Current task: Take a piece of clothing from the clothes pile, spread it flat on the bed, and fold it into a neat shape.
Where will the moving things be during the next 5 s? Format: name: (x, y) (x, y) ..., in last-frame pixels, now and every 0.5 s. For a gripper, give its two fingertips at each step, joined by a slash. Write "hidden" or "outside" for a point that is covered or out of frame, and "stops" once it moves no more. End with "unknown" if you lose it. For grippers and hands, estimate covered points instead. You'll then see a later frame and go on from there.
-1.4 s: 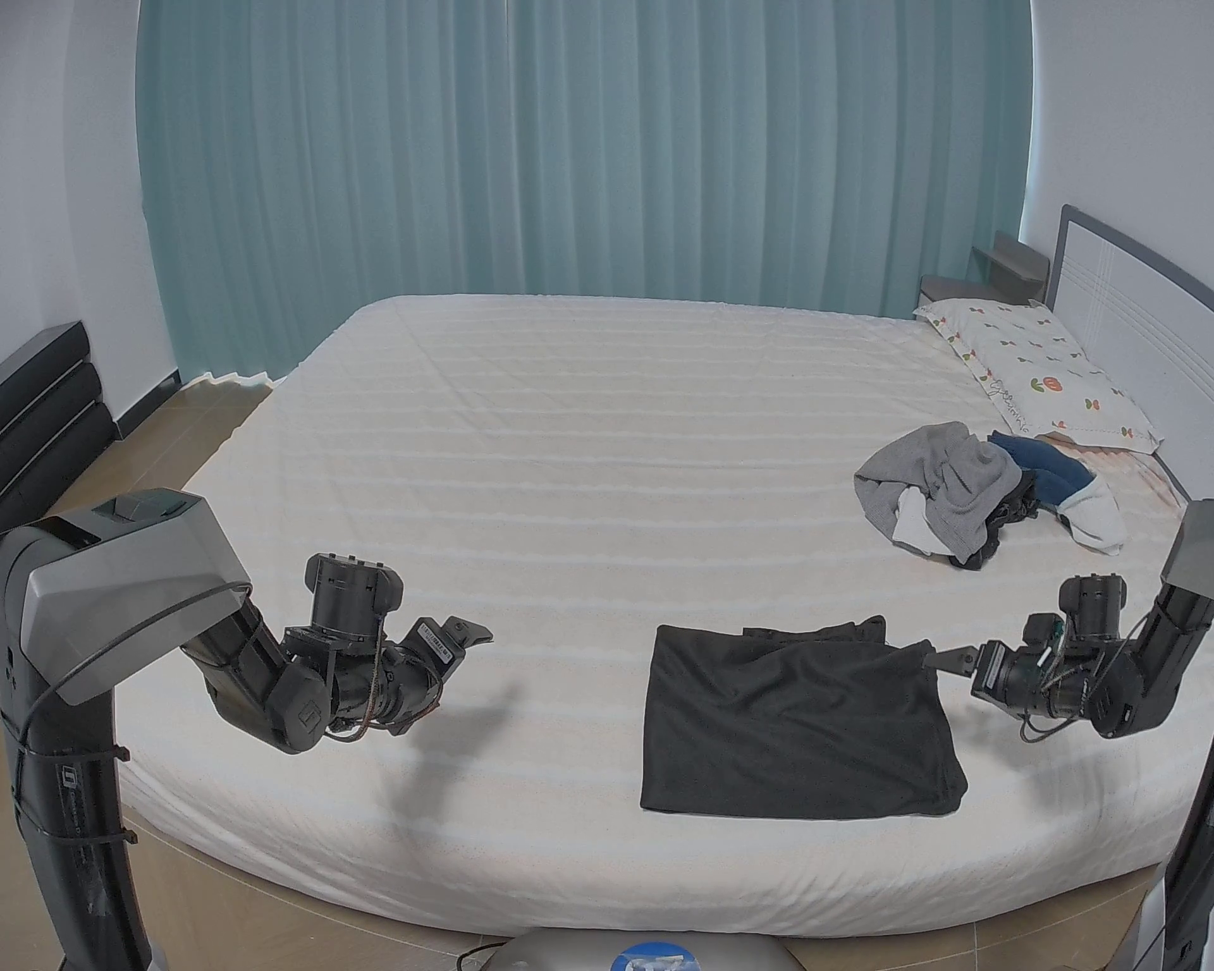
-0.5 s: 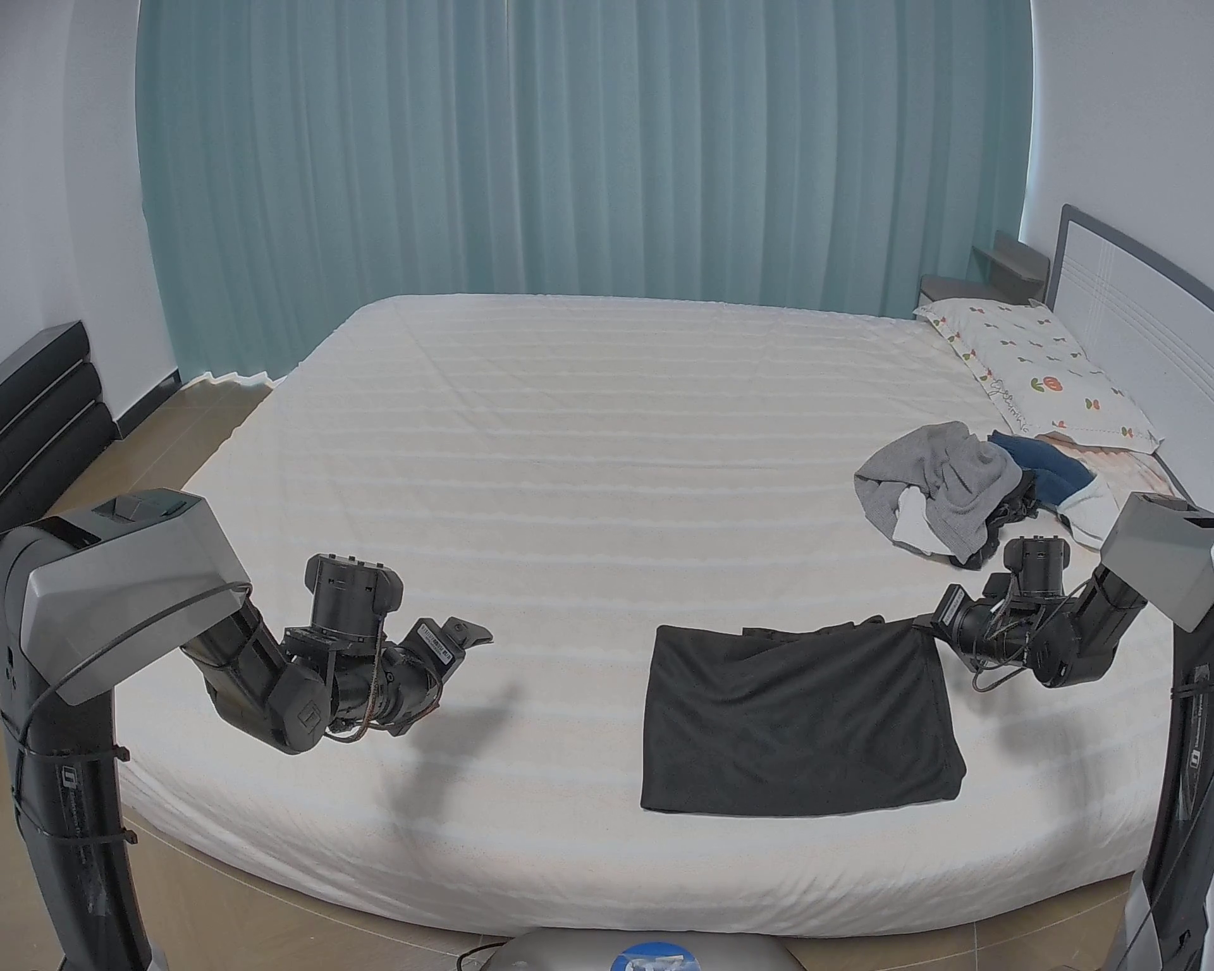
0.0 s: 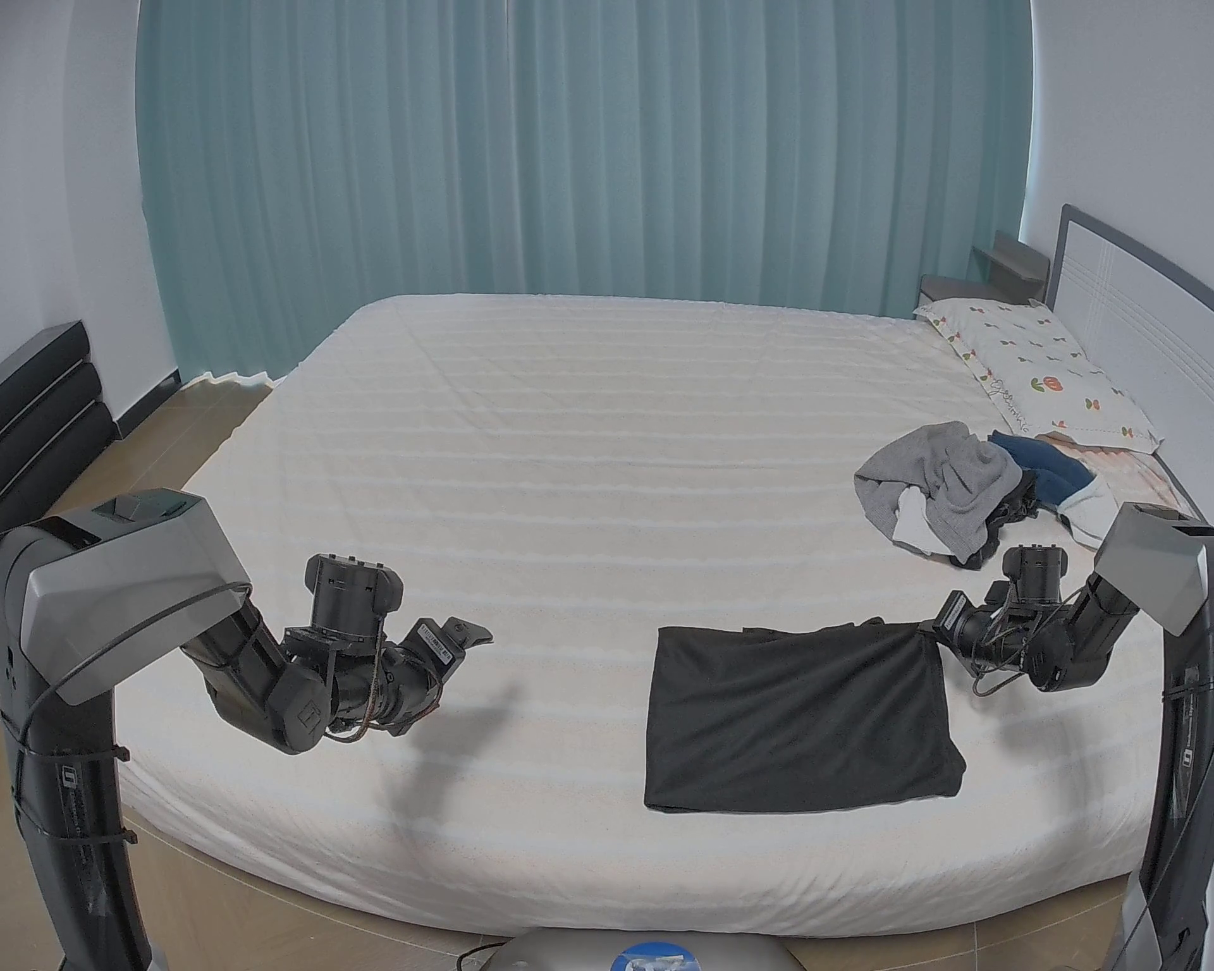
black folded trousers: (799, 719) (799, 719) (799, 719) (799, 718) (801, 717) (804, 715) (779, 707) (748, 698) (722, 697) (699, 702) (681, 706)
robot's left gripper: (436, 703)/(488, 639) (436, 702)/(488, 638) (436, 702)/(488, 639) (436, 702)/(488, 638) (436, 702)/(488, 638) (435, 701)/(487, 638) (455, 697)/(509, 634) (470, 696)/(525, 633) (478, 687)/(544, 636) (500, 684)/(570, 645) (510, 693)/(583, 664)
robot's right gripper: (924, 620)/(928, 625) (910, 619)/(948, 663) (914, 717)/(960, 745) (945, 759)/(948, 760) (945, 754)/(963, 761) (943, 669)/(972, 725) (943, 643)/(959, 708) (942, 640)/(958, 704) (935, 658)/(951, 717) stops

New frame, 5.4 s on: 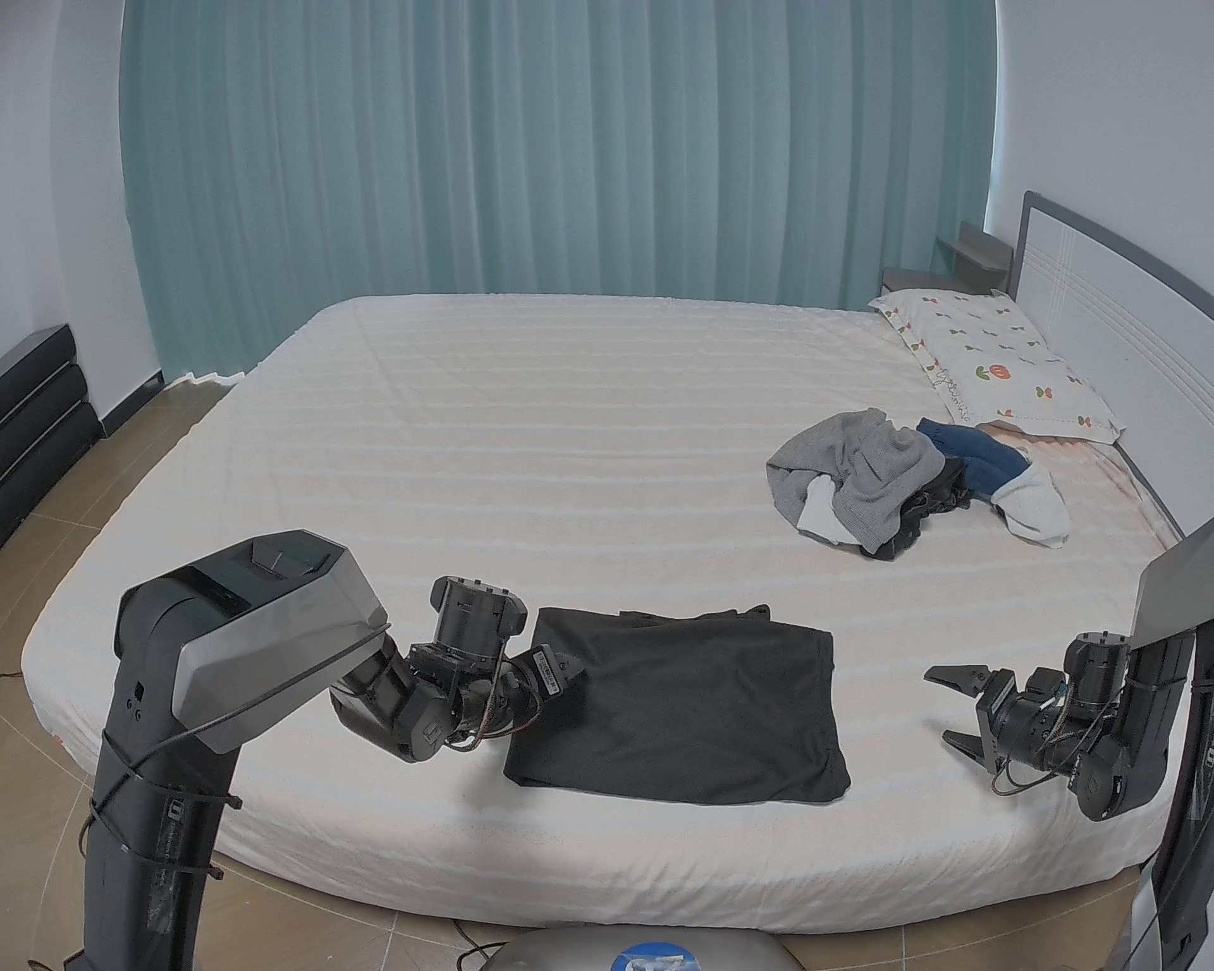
robot's left gripper: (525, 693)/(572, 672) (540, 684)/(545, 681) (535, 683)/(540, 681) (531, 680)/(536, 677) (512, 681)/(517, 678) (505, 685)/(510, 682) (504, 686)/(509, 683) (493, 700)/(518, 683) (440, 711)/(507, 663) (366, 666)/(438, 619) (251, 610)/(334, 567)
robot's right gripper: (932, 667)/(948, 726) (932, 668)/(948, 727) (932, 669)/(948, 728) (932, 669)/(948, 728) (932, 670)/(948, 729) (932, 670)/(948, 730) (930, 671)/(947, 730) (930, 671)/(946, 730) (925, 663)/(943, 722) (931, 647)/(955, 698) (1008, 603)/(1053, 625)

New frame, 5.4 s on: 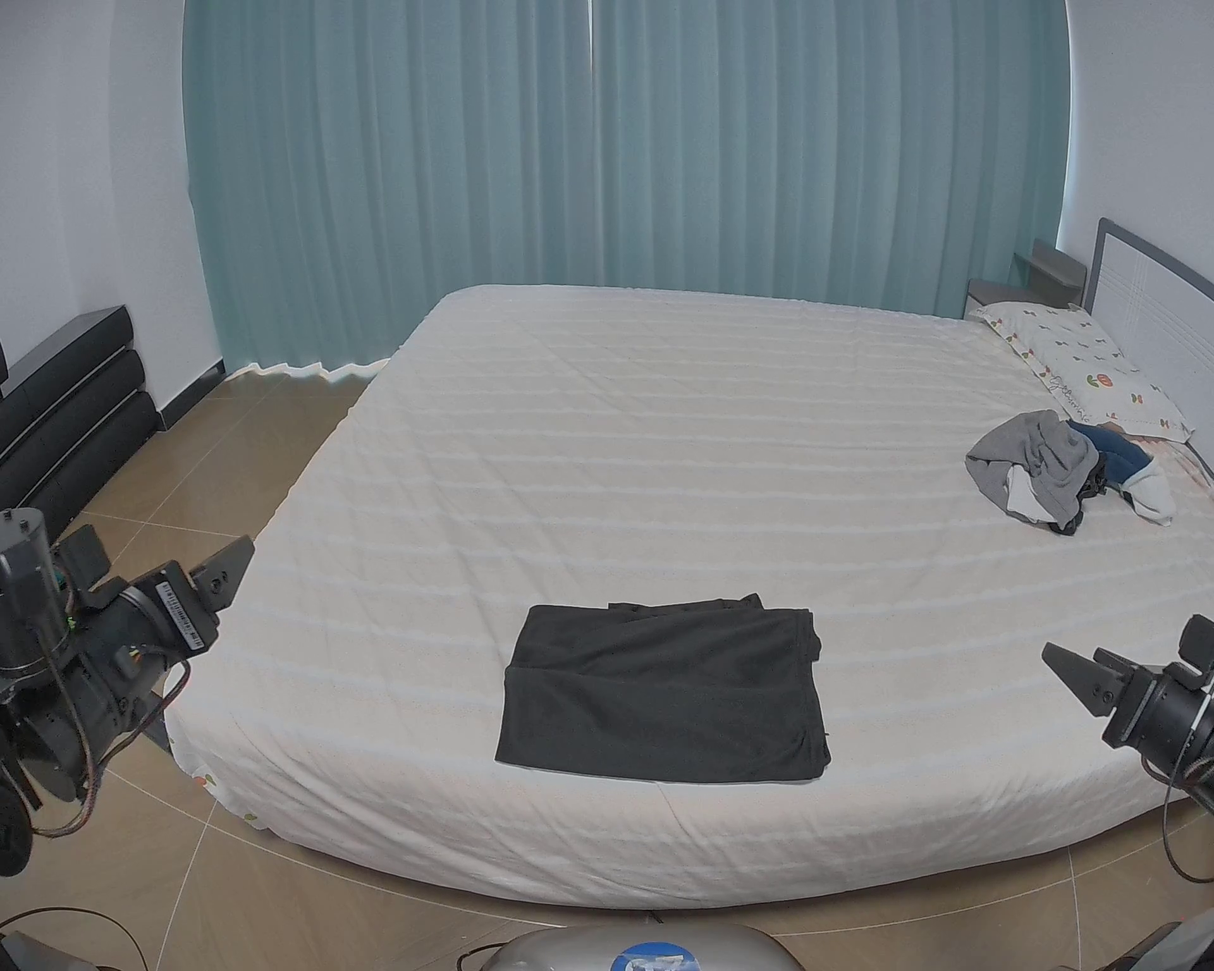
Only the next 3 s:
robot's left gripper: (149, 588)/(234, 549) outside/(69, 589) outside outside/(20, 742) (48, 795)/(135, 836) (33, 801)/(110, 819) unknown
robot's right gripper: (1058, 648)/(1106, 653) (1127, 783)/(1173, 736) (1182, 815)/outside (1169, 795)/outside (1128, 829)/(1197, 781) (1139, 817)/(1204, 773) unknown

